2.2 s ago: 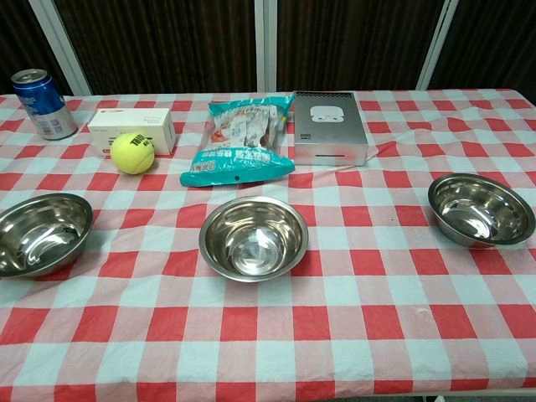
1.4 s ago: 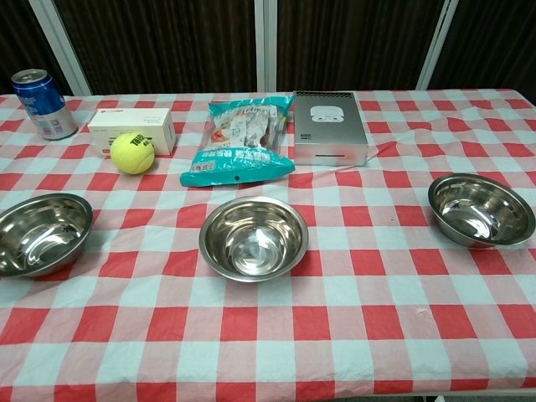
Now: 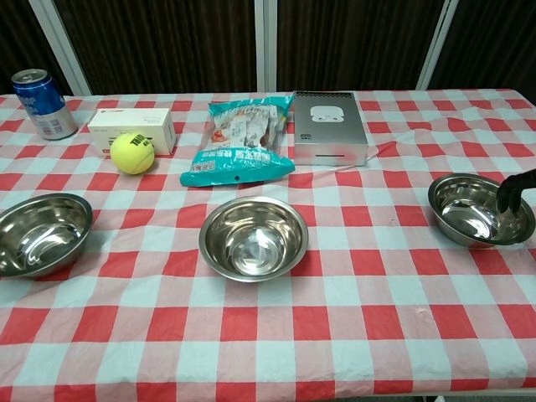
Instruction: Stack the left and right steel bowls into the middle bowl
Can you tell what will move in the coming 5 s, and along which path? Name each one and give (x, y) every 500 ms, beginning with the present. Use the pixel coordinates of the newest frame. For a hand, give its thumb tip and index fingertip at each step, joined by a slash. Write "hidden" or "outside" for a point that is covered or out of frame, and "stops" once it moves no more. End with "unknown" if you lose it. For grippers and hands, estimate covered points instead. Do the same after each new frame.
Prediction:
steel bowl: (482, 210) (482, 210) (481, 209) (488, 203) (482, 171) (401, 154) (297, 187) (259, 221) (252, 236) stops
right robot hand: (534, 244)/(502, 212) (521, 249)/(491, 219) (505, 245)/(492, 232) (502, 238)/(505, 231) (494, 201)/(501, 194) (417, 189)/(422, 182) (319, 225)/(321, 216) (302, 241)/(270, 215) (394, 179)/(347, 125) outside outside

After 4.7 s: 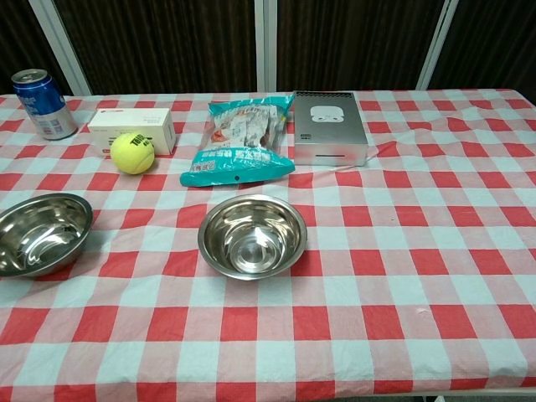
steel bowl: (39, 235) (39, 235) (39, 235) (39, 235) (39, 235) (38, 232) (38, 218) (70, 202) (150, 207) (214, 225) (243, 217)
left robot hand: outside outside outside (0, 283)/(15, 250) (1, 285)/(19, 261) (5, 275)/(16, 258) (16, 262)/(14, 251) (53, 249)/(46, 239) (126, 261)/(121, 249) (182, 282)/(178, 268) (213, 268)/(210, 254)

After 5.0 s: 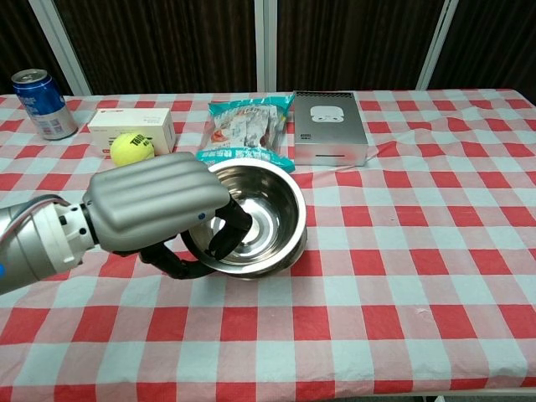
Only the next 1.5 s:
steel bowl: (243, 217) (254, 217) (253, 229) (252, 234)
left robot hand: (213, 268)/(210, 254) (222, 265)/(221, 252) (171, 214)/(182, 191) outside

